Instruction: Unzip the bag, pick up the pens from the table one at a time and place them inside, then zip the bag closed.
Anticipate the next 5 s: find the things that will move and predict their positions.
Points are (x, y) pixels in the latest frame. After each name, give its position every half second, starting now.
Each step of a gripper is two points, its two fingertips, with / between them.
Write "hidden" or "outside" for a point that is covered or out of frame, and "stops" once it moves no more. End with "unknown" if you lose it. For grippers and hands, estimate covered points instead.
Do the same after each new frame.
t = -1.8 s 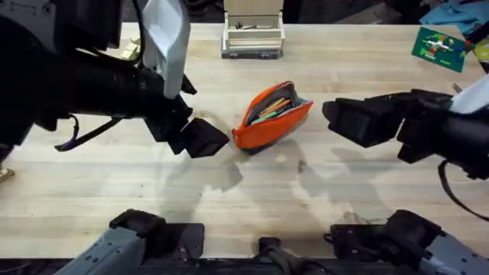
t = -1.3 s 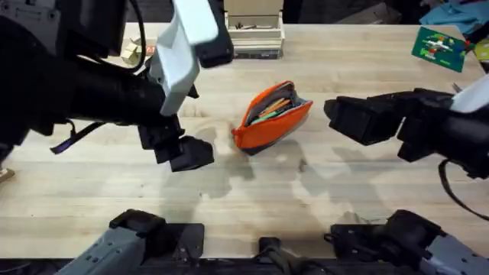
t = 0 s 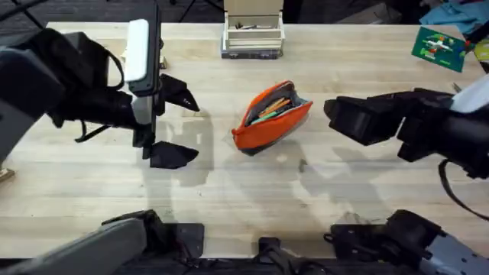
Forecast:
robot's right gripper: (329, 99)/(370, 96) (316, 110)/(356, 98) (267, 125)/(301, 103) (238, 150)/(263, 114) (241, 160)/(247, 115) (228, 156)/(233, 115) (225, 156)/(230, 120) (232, 142)/(236, 118) (234, 137)/(235, 128) (234, 132)/(234, 132) (232, 125)/(232, 125)

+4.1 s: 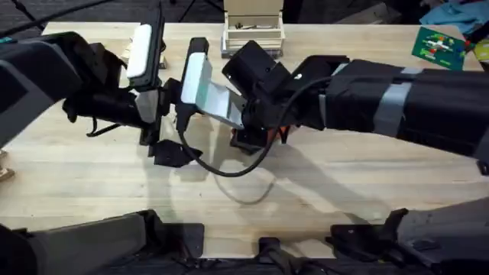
orange zippered pencil bag: (271, 119) (270, 116) (268, 114) (266, 111) (265, 111) (265, 111) (266, 111) (267, 112) (268, 113) stops
robot's left gripper: (205, 113)/(204, 150) (205, 113)/(204, 150) (205, 113)/(204, 150) (205, 112)/(205, 149) (213, 103)/(216, 134) (224, 99)/(227, 126) (237, 100)/(239, 122) (240, 111)/(240, 111) stops
robot's right gripper: (234, 134)/(234, 131) (233, 131)/(233, 131) (232, 120)/(232, 120) (226, 104)/(226, 104) (228, 100)/(228, 100) (228, 100)/(228, 100) (228, 100)/(228, 100) (229, 100)/(229, 100) (251, 93)/(251, 93) (267, 88)/(267, 88) (293, 80)/(293, 80)

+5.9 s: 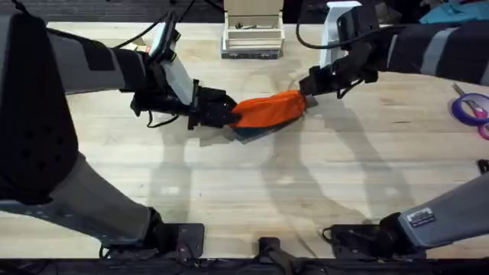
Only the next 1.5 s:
robot's left gripper: (241, 112)/(241, 113) (241, 113)/(241, 113) (240, 115)/(240, 115) (240, 100)/(242, 128)
robot's right gripper: (306, 90)/(306, 90) (305, 82)/(311, 82) (312, 78)/(345, 69) (325, 76)/(361, 65)

